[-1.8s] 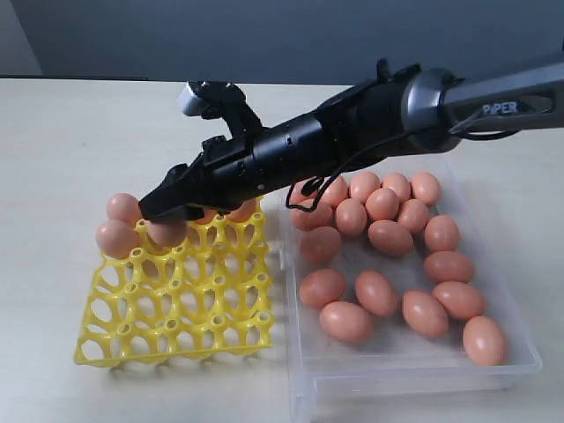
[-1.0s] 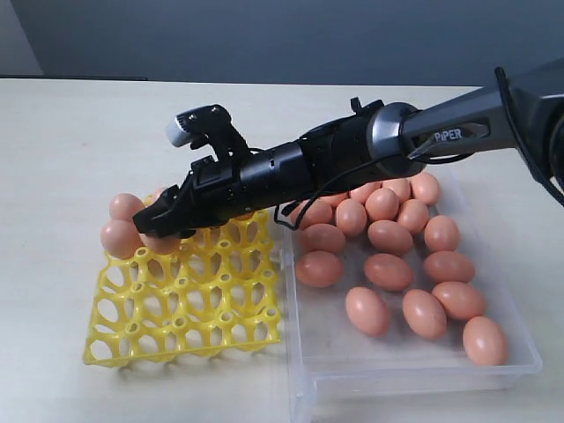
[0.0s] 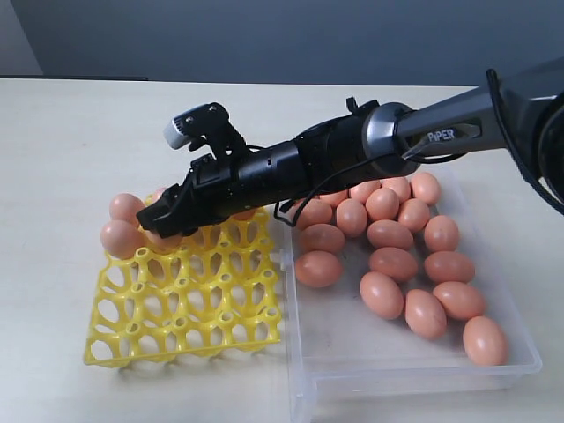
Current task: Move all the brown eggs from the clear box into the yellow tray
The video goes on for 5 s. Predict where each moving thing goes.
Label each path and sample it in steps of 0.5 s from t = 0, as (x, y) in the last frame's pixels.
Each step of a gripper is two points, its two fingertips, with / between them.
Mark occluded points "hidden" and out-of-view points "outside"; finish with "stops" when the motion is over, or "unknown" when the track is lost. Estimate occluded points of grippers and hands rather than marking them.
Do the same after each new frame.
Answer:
brown egg: (393, 263) (393, 263) (393, 263) (393, 263) (393, 263) (396, 265) (401, 269) (394, 255) (344, 215) (208, 202) (201, 203)
brown egg: (382, 295) (382, 295) (382, 295) (382, 295) (382, 295) (382, 295) (377, 300) (374, 310) (382, 315) stops
robot's right gripper: (141, 221)/(165, 204) (146, 219)/(170, 202) (143, 220)/(168, 203) (143, 221)/(168, 203) (139, 208)/(168, 190) (390, 218)/(417, 200) (378, 274)/(401, 257) (377, 290)/(403, 269) (294, 180)/(327, 166) (184, 206)/(215, 195) (168, 198)/(199, 184)

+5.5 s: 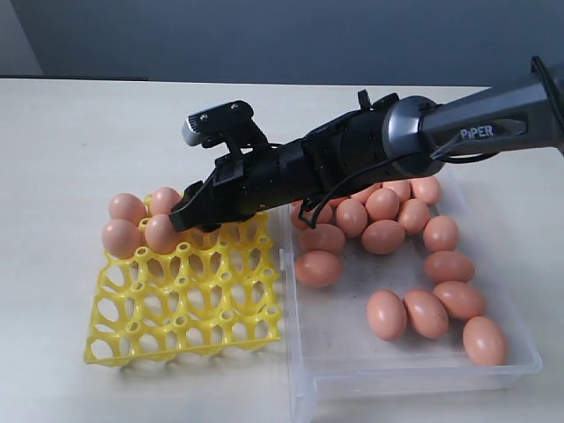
brown egg: (204, 219) (203, 228) stops
brown egg: (383, 237) (383, 237) (383, 237) (383, 237) (383, 237) (383, 236) (382, 234) (380, 230) (370, 232) (383, 266) (365, 238)
brown egg: (352, 217) (352, 217) (352, 217) (352, 217) (352, 217) (351, 216) (350, 215) (348, 213) (341, 211) (348, 210) (348, 210)
brown egg: (382, 204) (382, 204) (382, 204) (382, 204) (382, 204) (382, 204) hidden hidden hidden (381, 225) (380, 223)
robot's right gripper: (174, 217)/(203, 201) (169, 221)/(197, 204) (169, 222)/(197, 204) (169, 226)/(197, 206) (236, 158)/(268, 140) (377, 229)/(404, 208) (371, 244)/(391, 219) (367, 247)/(386, 224) (367, 220)/(369, 218) (371, 214)/(373, 213) (369, 266)/(396, 240)

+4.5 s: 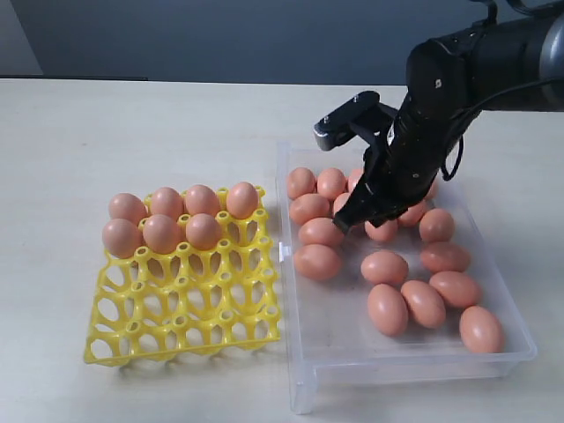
brown egg: (384, 268) (363, 236) (342, 203) hidden hidden (246, 192) (230, 149) (234, 177) (241, 216) (235, 218) (236, 217)
robot's right gripper: (372, 219)/(375, 217) (368, 269)/(395, 244) (355, 264)/(381, 242) (263, 175)/(296, 160) (228, 214)/(261, 199) (222, 132)/(259, 124) (181, 155)/(210, 161) (219, 214)/(243, 197) (231, 229)/(255, 213) (219, 234)/(242, 218) (223, 229)/(246, 212)

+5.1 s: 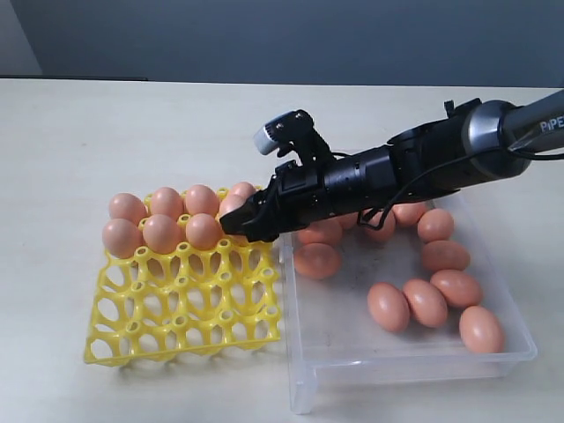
brown egg: (389, 307) (389, 307) (389, 307) (389, 307) (389, 307) (389, 307) (389, 307) (389, 307) (391, 308) (387, 297) (301, 241)
brown egg: (426, 303) (426, 303) (426, 303) (426, 303) (426, 303) (426, 303) (427, 303) (427, 303) (430, 307) (440, 320) (434, 314)
robot's right gripper: (224, 227)/(247, 210) (225, 219)/(249, 203) (223, 219)/(246, 203) (224, 225)/(247, 209) (226, 232)/(250, 217) (226, 234)/(254, 216) (260, 196)/(288, 173) (378, 211)/(416, 186) (380, 292)/(415, 272) (371, 322)/(402, 304) (264, 217)/(296, 203)

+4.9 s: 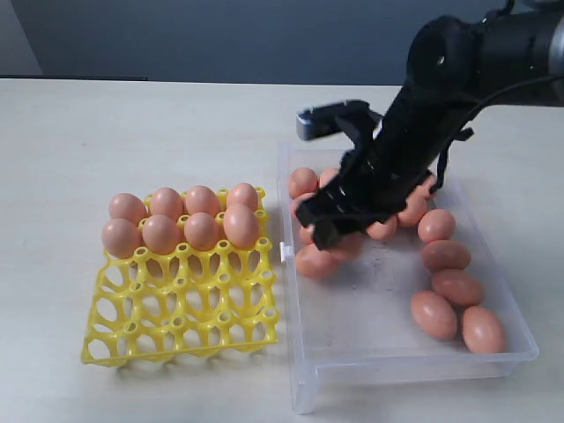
brown egg: (344, 241) (132, 241) (89, 230) (105, 248) (111, 250) (108, 247) (106, 244) (106, 250) (108, 260) stops
robot's right gripper: (316, 248)/(348, 233) (102, 241)/(139, 220) (65, 251)/(100, 226) (82, 261)/(114, 237) (90, 259)/(122, 236) (89, 259)/(121, 235) (77, 262)/(110, 236) (81, 257)/(120, 225) (188, 163)/(228, 140) (367, 201)/(403, 181) (358, 241)/(390, 223)

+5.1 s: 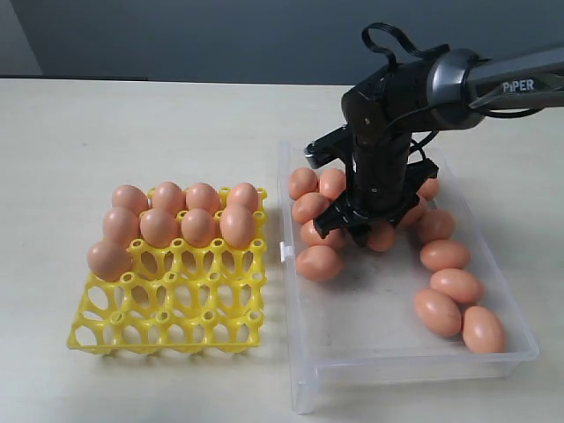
brown egg: hidden hidden hidden (150, 220) (153, 244) (152, 259) stops
brown egg: (379, 233) (380, 230) (381, 227) (382, 224) (382, 224) (382, 224) (382, 224) (382, 224) (380, 221) (379, 216) (380, 216)
robot's right gripper: (358, 243)/(389, 225) (292, 178)/(328, 163) (112, 193)/(153, 175) (115, 225)/(153, 207) (123, 250)/(158, 230) (119, 255)/(157, 230) (289, 218)/(328, 186) (368, 206)/(393, 190) (365, 230)/(390, 209) stops

